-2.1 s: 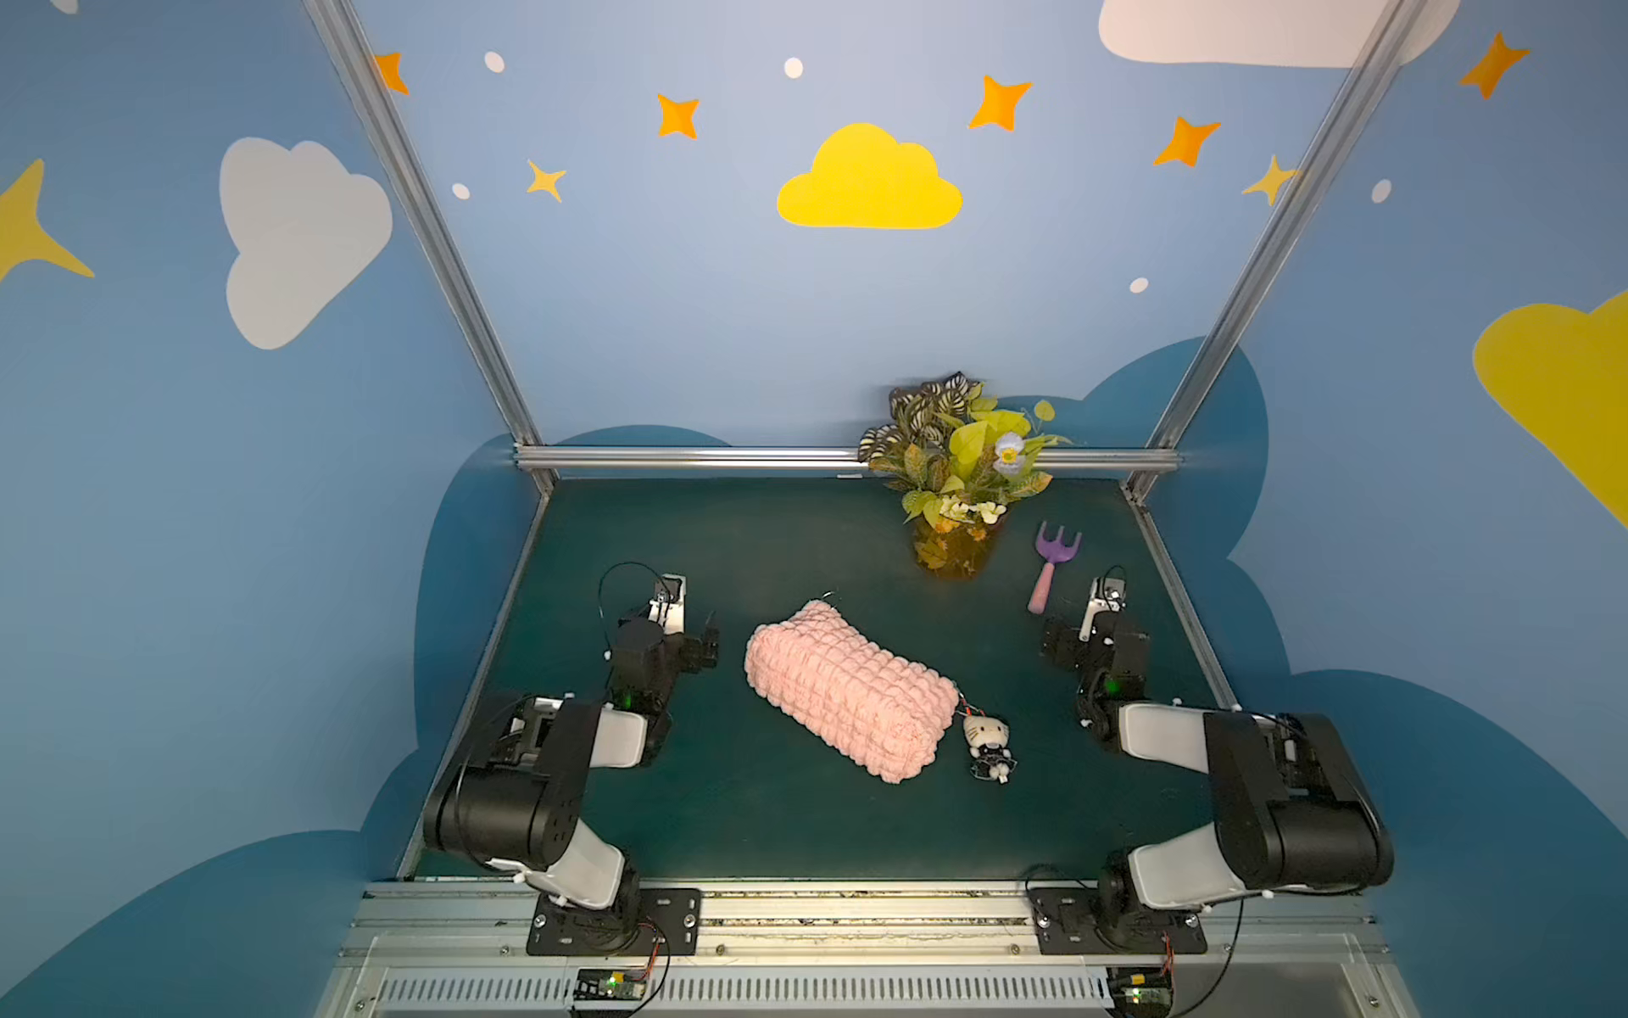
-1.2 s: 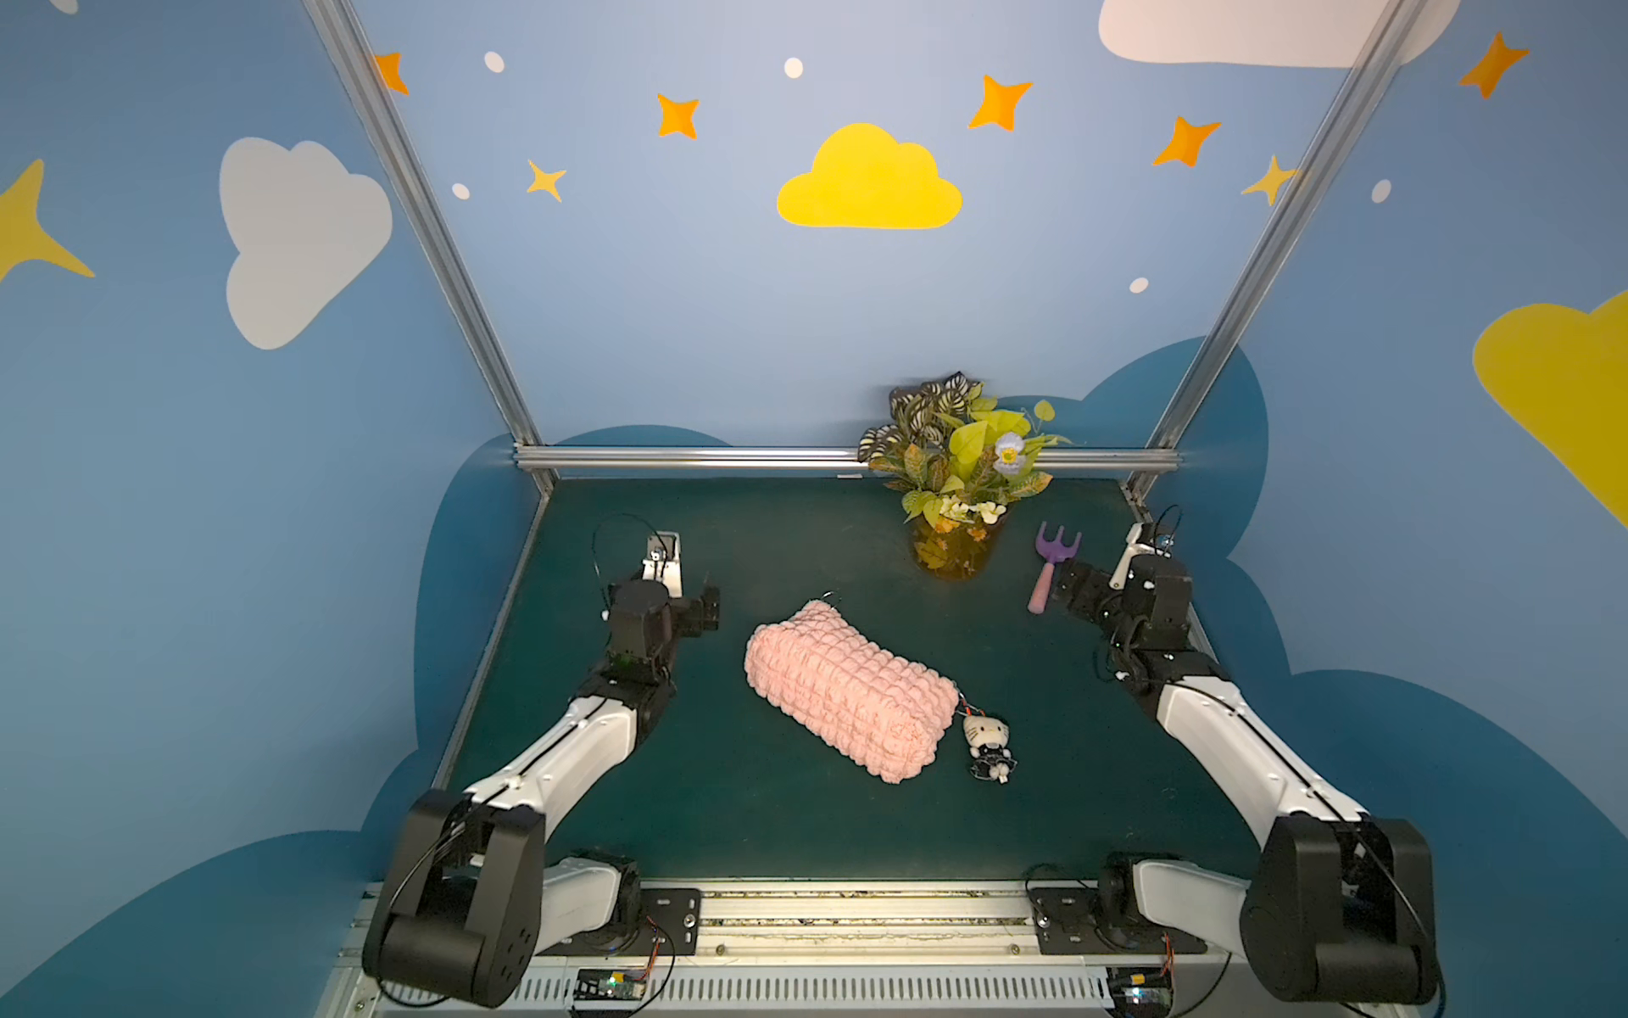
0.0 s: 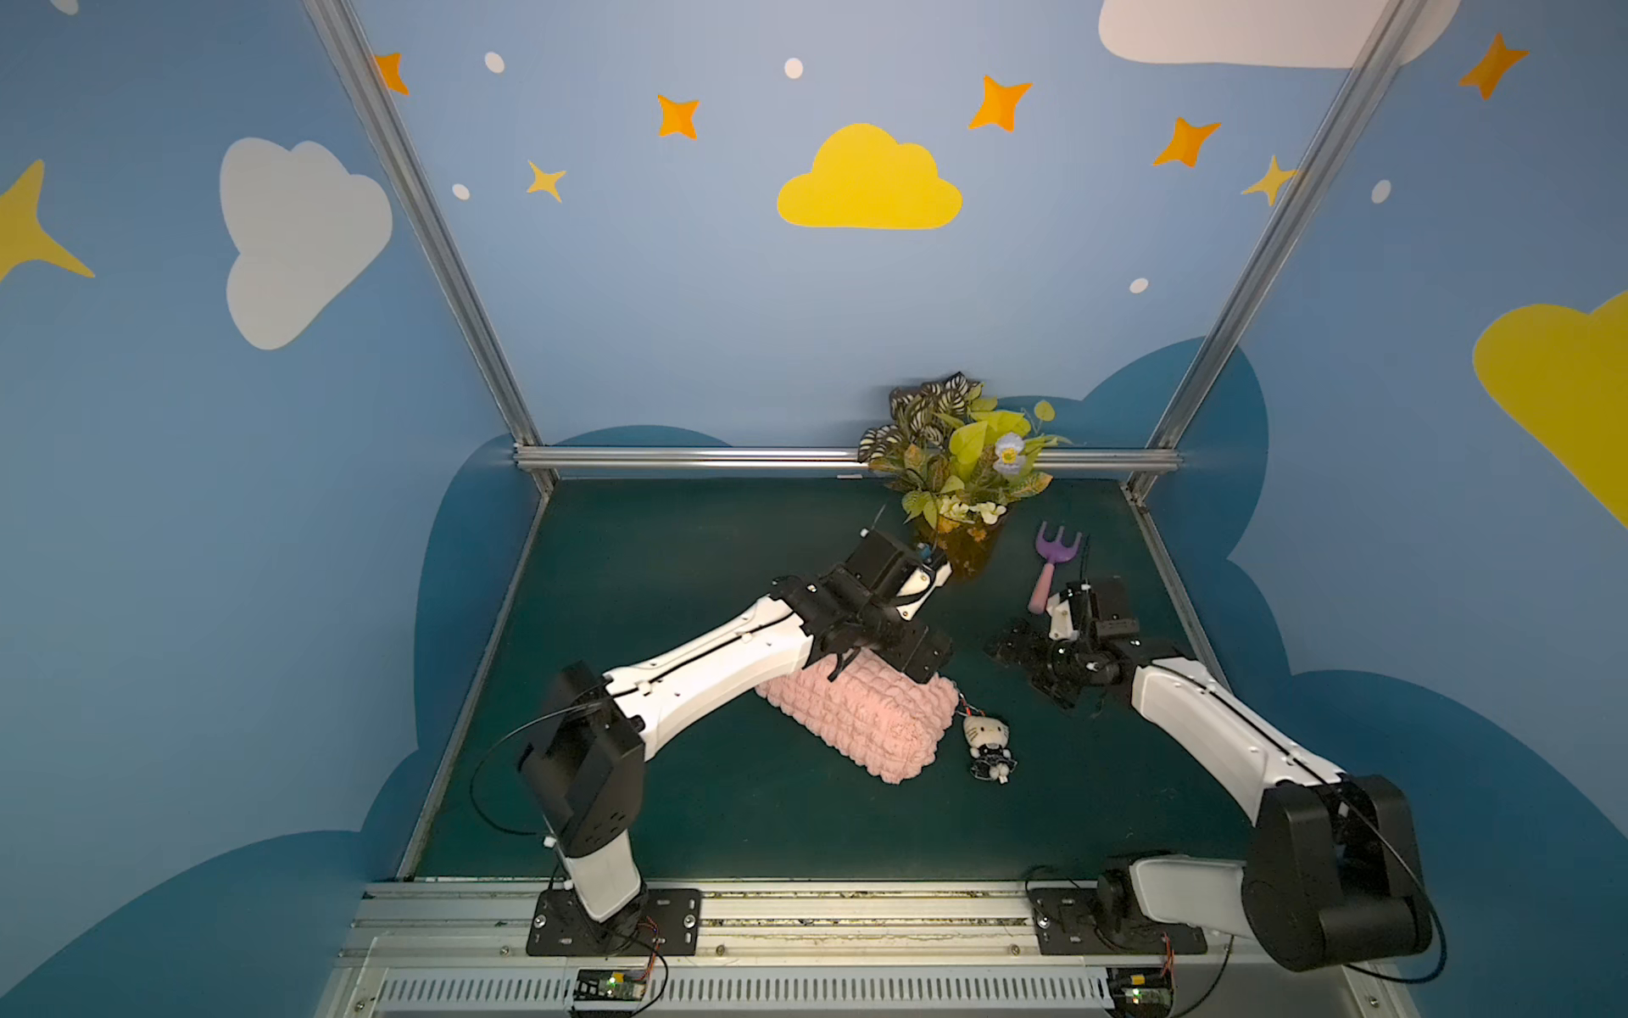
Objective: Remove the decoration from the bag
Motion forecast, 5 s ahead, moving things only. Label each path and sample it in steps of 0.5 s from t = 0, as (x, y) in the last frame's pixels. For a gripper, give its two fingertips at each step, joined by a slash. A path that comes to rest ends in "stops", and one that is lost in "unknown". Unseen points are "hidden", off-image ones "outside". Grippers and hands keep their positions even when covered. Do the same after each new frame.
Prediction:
pink quilted bag: (850, 690) (850, 690) (841, 686) (821, 678) (811, 674) stops
small doll keychain charm: (987, 743) (987, 743) (986, 738) (978, 725) (967, 715) (967, 715) (967, 715) (956, 706) (923, 680) stops
left gripper: (954, 646)/(926, 682) (960, 689)/(930, 720) (930, 692)/(904, 724) (896, 667)/(874, 703) (883, 662)/(862, 700) (883, 662)/(862, 700) (883, 662)/(862, 700) (886, 650)/(870, 681) (903, 629)/(900, 641) (892, 595)/(900, 622) (875, 649)/(881, 672)
right gripper: (1002, 634)/(995, 657) (987, 668)/(986, 686) (962, 678)/(965, 696) (947, 660)/(953, 680) (929, 655)/(937, 673) (921, 654)/(932, 669) (923, 662)/(936, 677) (920, 652)/(930, 666) (911, 624)/(913, 634) (915, 615)/(917, 640) (916, 627)/(920, 647)

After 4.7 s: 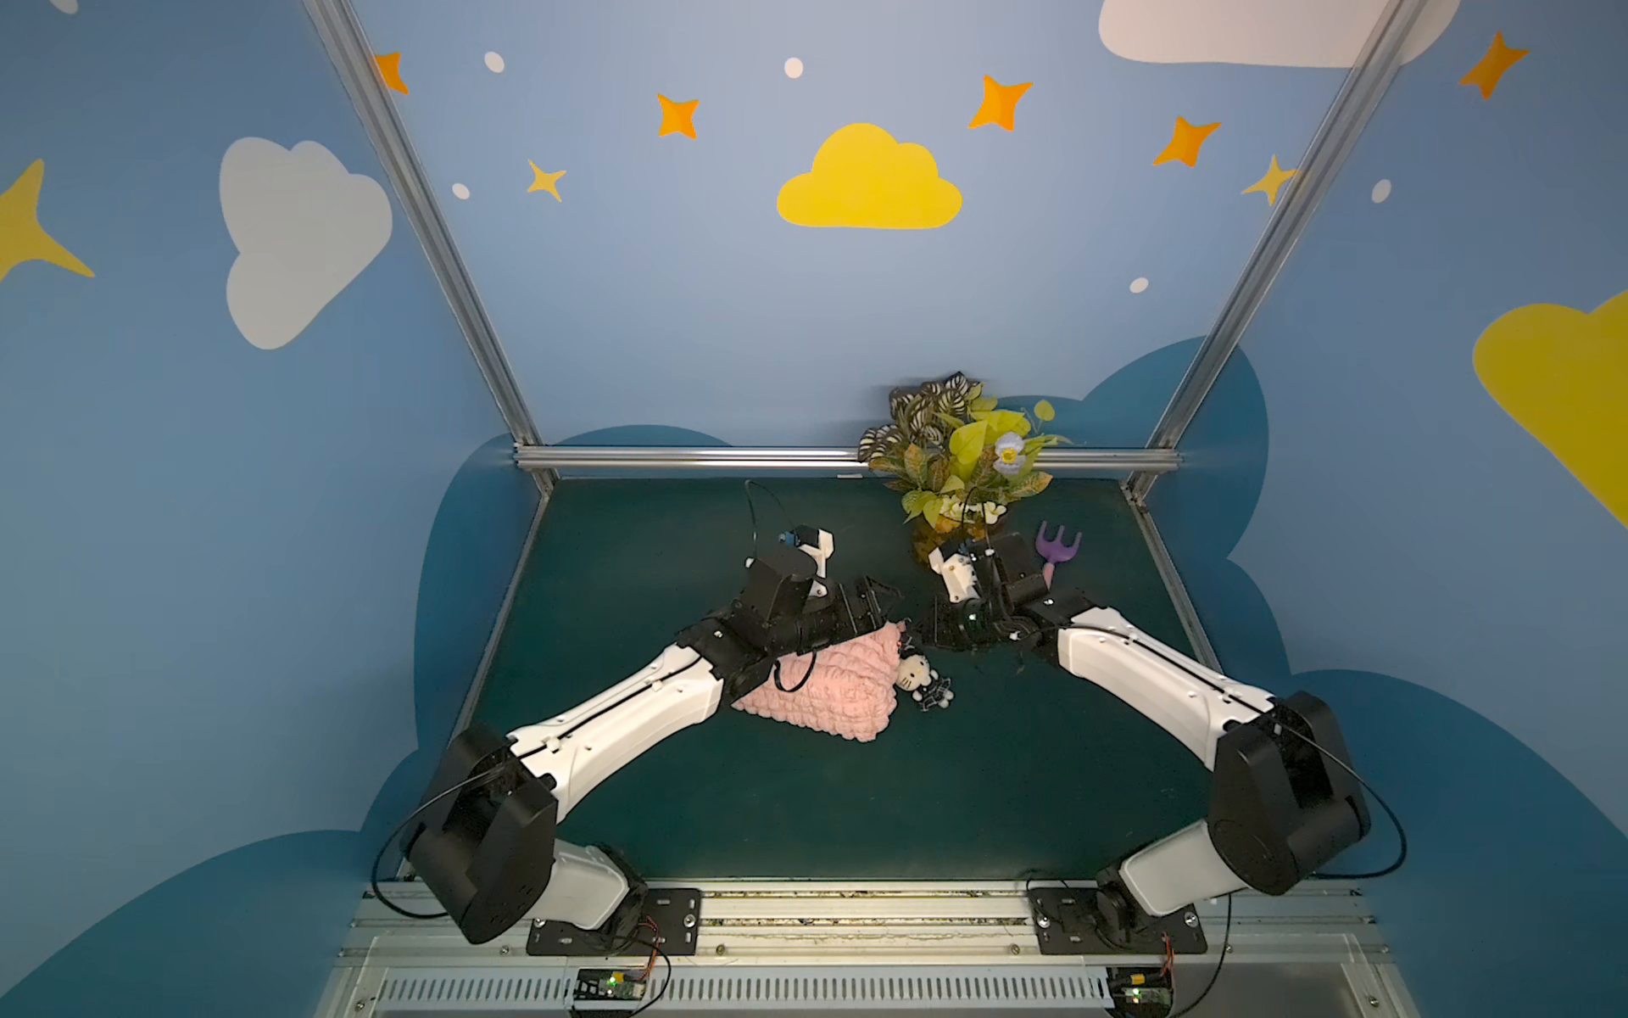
pink quilted bag: (806, 667) (806, 667) (800, 661) (800, 617) (801, 585) (801, 579) (801, 572) stops
small doll keychain charm: (921, 680) (928, 682) (926, 682) (906, 685) (889, 689) (874, 686) (863, 685) (859, 683) (857, 681) (863, 684) (861, 660)
left gripper: (880, 585)/(890, 618) (871, 704)/(872, 719) (855, 693)/(853, 706) (822, 629)/(822, 642) (800, 606)/(803, 617) (830, 653)/(830, 663) (830, 651)/(830, 661) (829, 645)/(829, 654) (833, 644)/(833, 652) (836, 642)/(836, 649) (851, 611)/(849, 618)
right gripper: (916, 613)/(918, 641) (916, 638)/(921, 653) (910, 643)/(915, 654) (875, 654)/(880, 666) (845, 667)/(850, 678) (842, 657)/(845, 667) (838, 649)/(841, 659) (838, 644)/(841, 653) (839, 641)/(842, 649) (844, 641)/(846, 651) (863, 615)/(863, 625)

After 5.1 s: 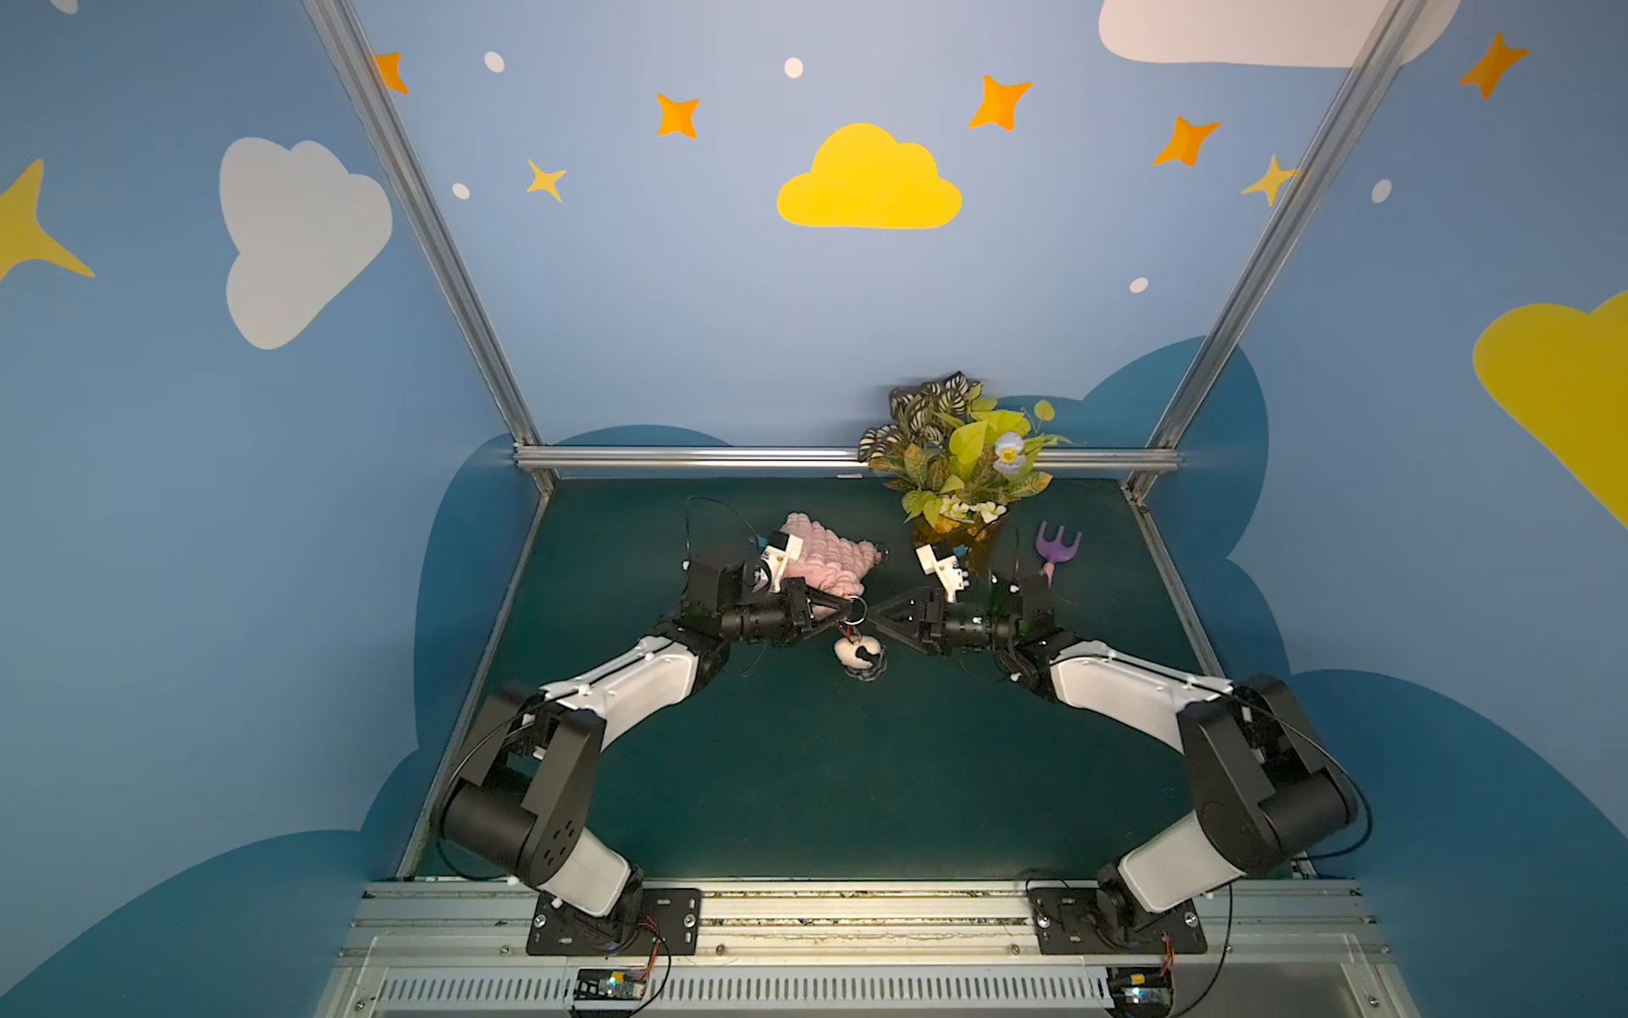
pink quilted bag: (814, 565) (818, 571) (819, 576) (818, 579) (817, 580) (817, 580) (817, 580) (817, 580) (818, 585) (822, 606) (827, 613)
small doll keychain charm: (860, 654) (864, 665) (863, 665) (861, 663) (860, 662) (856, 660) (853, 659) (852, 662) (854, 666) (866, 675) (882, 685)
right gripper: (867, 608)/(867, 618) (893, 627)/(895, 646) (871, 637)/(877, 657) (855, 632)/(862, 650) (847, 621)/(855, 636) (845, 621)/(853, 634) (843, 619)/(850, 632) (843, 621)/(850, 634) (847, 626)/(854, 638) (860, 637)/(863, 647) (872, 645)/(874, 655)

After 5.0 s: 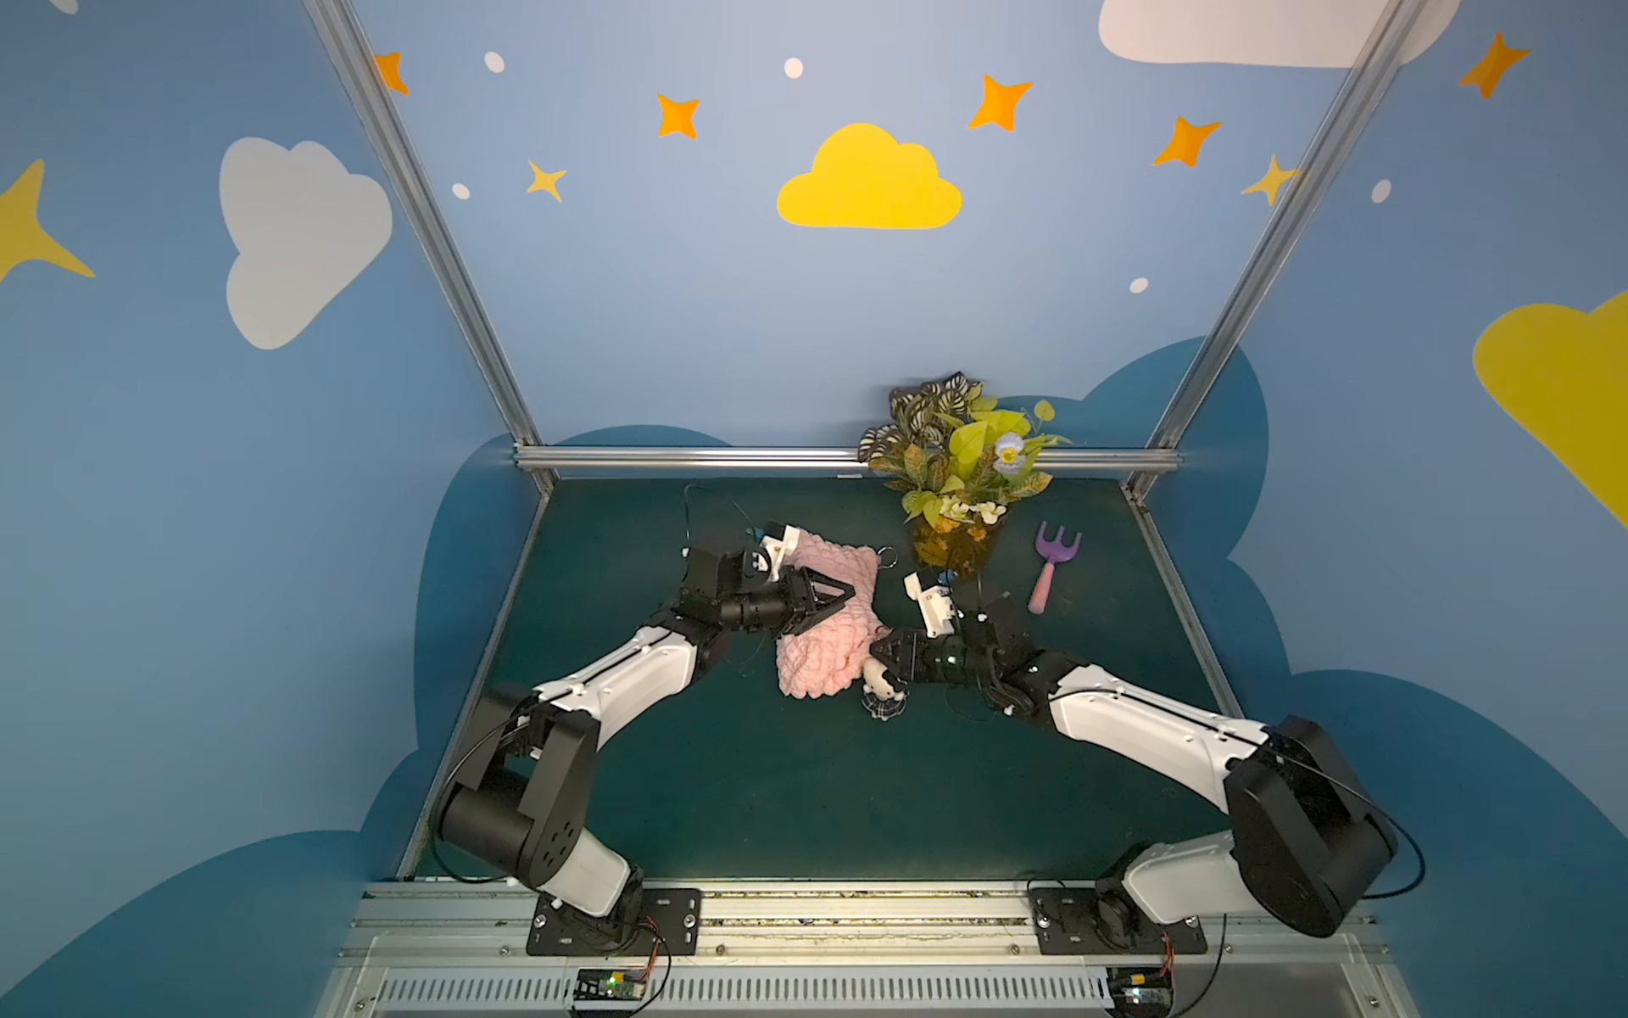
small doll keychain charm: (880, 685) (910, 693) (917, 701) (921, 702) (923, 700) (903, 698) (887, 684) (874, 666) (862, 649) stops
left gripper: (855, 588)/(852, 598) (886, 637)/(884, 647) (897, 648)/(896, 658) (905, 649)/(905, 659) (910, 653)/(908, 663) (883, 639)/(880, 649) (865, 623)/(863, 632) (855, 608)/(854, 616) (847, 593)/(847, 601) stops
right gripper: (870, 644)/(872, 654) (893, 657)/(896, 667) (902, 662)/(905, 672) (909, 663)/(911, 673) (914, 662)/(917, 672) (897, 654)/(900, 664) (885, 647)/(888, 658) (878, 641)/(882, 653) (875, 634)/(880, 649) (870, 603)/(872, 626) (855, 618)/(860, 634)

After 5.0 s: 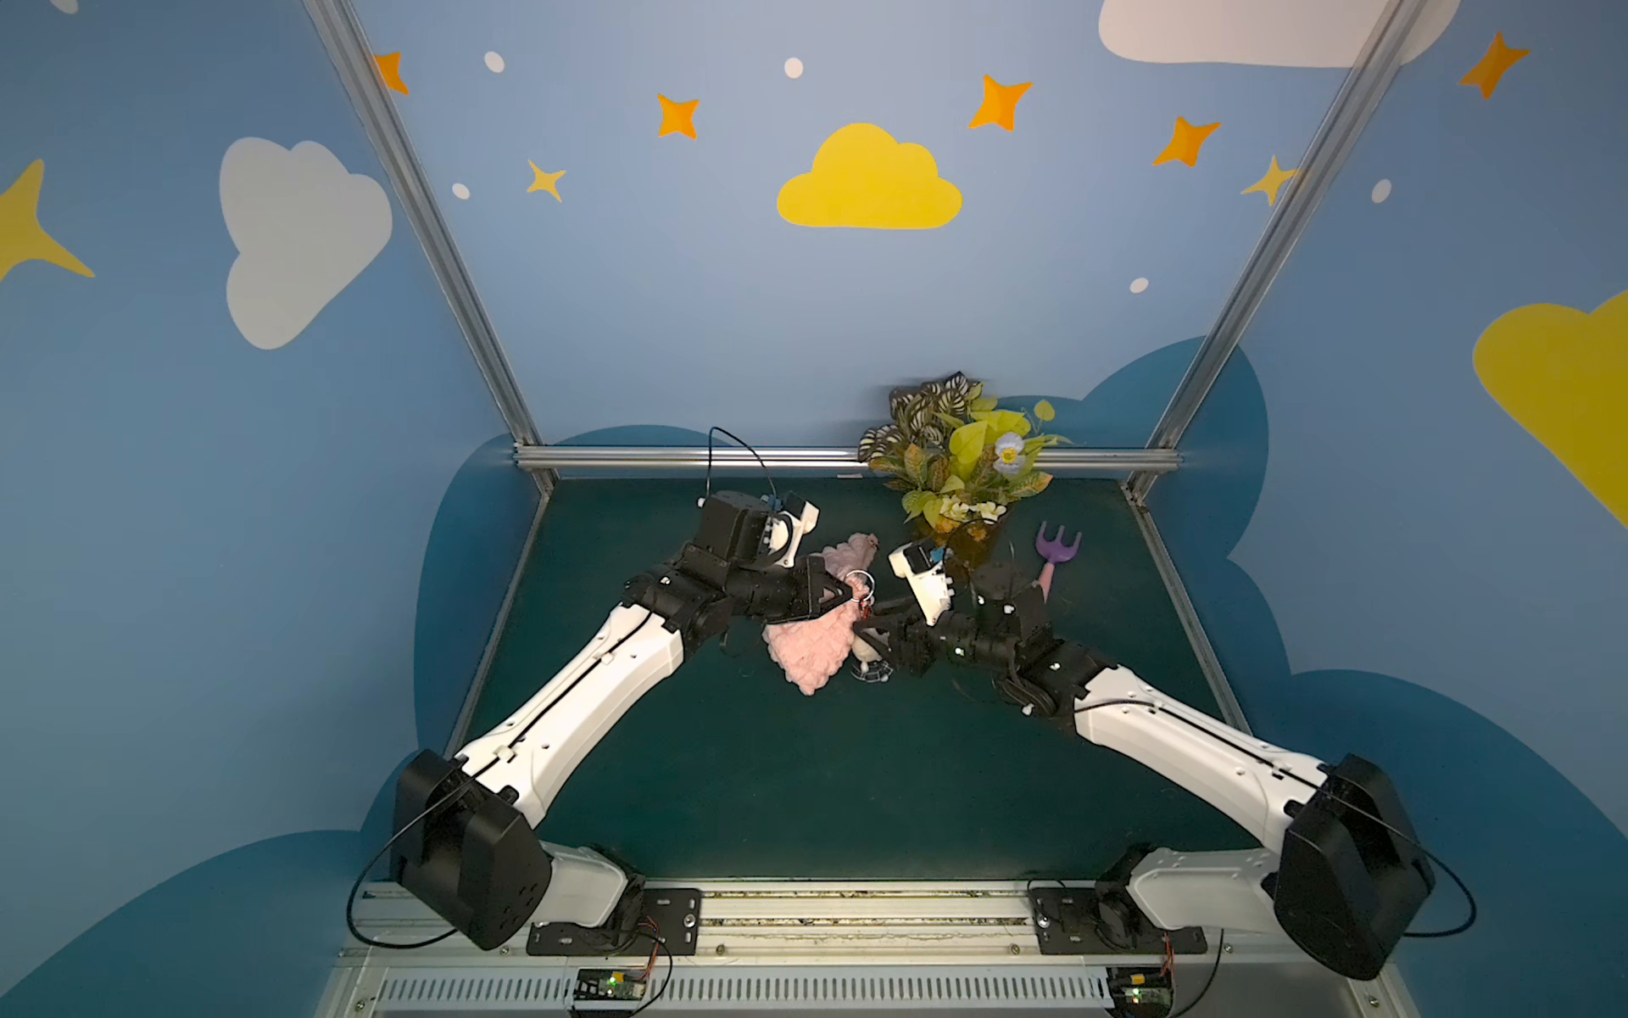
small doll keychain charm: (870, 652) (870, 652) (870, 652) (877, 650) (882, 649) (883, 649) (883, 652) (883, 641) (883, 631) (894, 640) (906, 649)
right gripper: (855, 618)/(860, 634) (855, 616)/(860, 629) (855, 614)/(860, 624) (861, 612)/(867, 622) (868, 611)/(871, 621) (870, 611)/(872, 621) (870, 611)/(872, 618) (874, 606)/(876, 613) stops

